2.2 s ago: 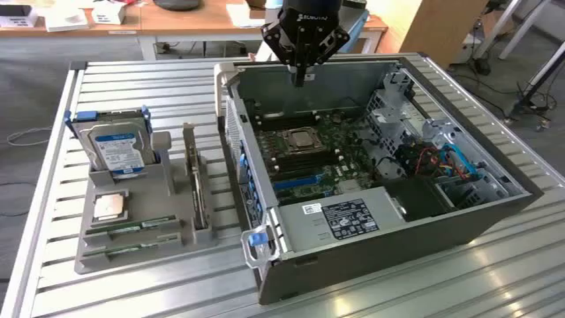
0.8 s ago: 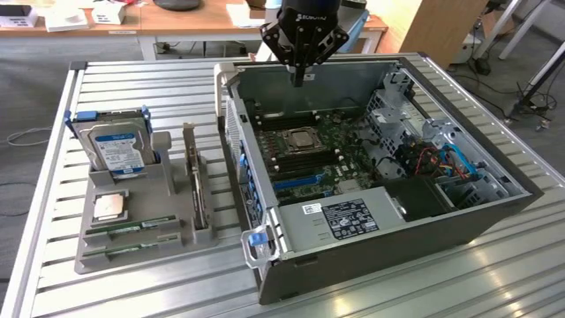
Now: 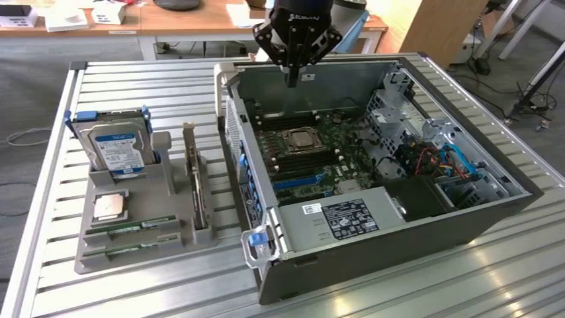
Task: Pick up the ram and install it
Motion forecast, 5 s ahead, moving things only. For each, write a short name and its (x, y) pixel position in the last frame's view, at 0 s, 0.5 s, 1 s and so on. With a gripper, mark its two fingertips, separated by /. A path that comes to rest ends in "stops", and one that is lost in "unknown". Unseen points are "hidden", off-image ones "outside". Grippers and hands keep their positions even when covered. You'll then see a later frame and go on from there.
black two-finger gripper: (290, 87)/(295, 87) (285, 87)/(289, 87) (280, 88)/(284, 88) (275, 88)/(279, 88) (270, 89)/(274, 89) (265, 89)/(269, 89) (260, 89)/(264, 89) (255, 89)/(259, 89) (249, 90)/(254, 90) (244, 90)/(249, 90) (239, 91)/(243, 91)

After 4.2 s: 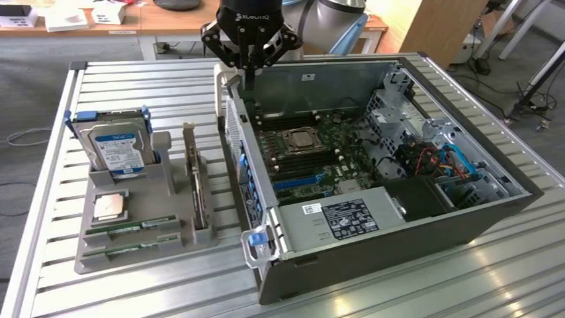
black two-finger gripper: (247, 90)/(252, 90) (242, 91)/(246, 91) (236, 91)/(241, 91) (231, 92)/(236, 92) (226, 92)/(231, 92) (220, 92)/(226, 92) (215, 93)/(220, 93) (210, 93)/(215, 93) (204, 93)/(209, 93) (198, 93)/(204, 93) (192, 94)/(197, 94)

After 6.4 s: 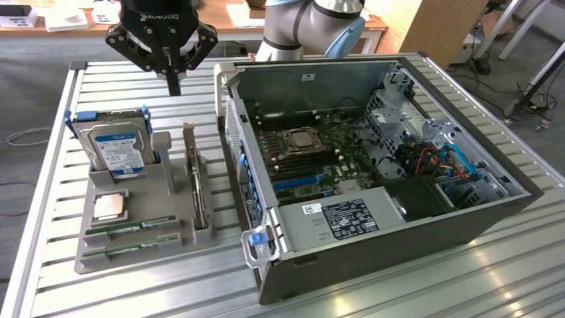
black two-finger gripper: (172, 95)/(177, 95) (165, 96)/(170, 96) (158, 97)/(163, 96) (151, 97)/(156, 97) (144, 98)/(149, 97) (137, 98)/(142, 98) (130, 99)/(135, 99) (125, 100)/(130, 99) stops

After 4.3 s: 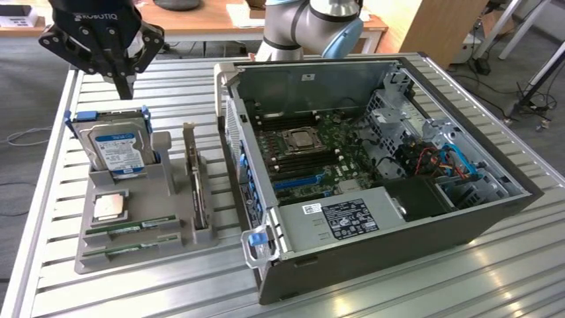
black two-finger gripper: (124, 100)/(130, 99) (124, 101)/(130, 100) (124, 102)/(130, 101) (124, 104)/(129, 103) (124, 106)/(129, 105) (124, 107)/(129, 106) (124, 109)/(129, 108) (123, 112)/(129, 111) (123, 114)/(128, 114) (122, 117)/(128, 116) (122, 120)/(128, 119)

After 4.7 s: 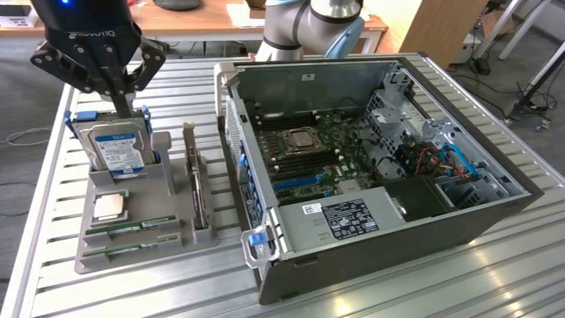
black two-finger gripper: (122, 118)/(128, 117) (122, 121)/(128, 120) (122, 123)/(128, 122) (122, 125)/(128, 124) (122, 126)/(128, 125) (122, 128)/(128, 127) (122, 129)/(128, 128) stops

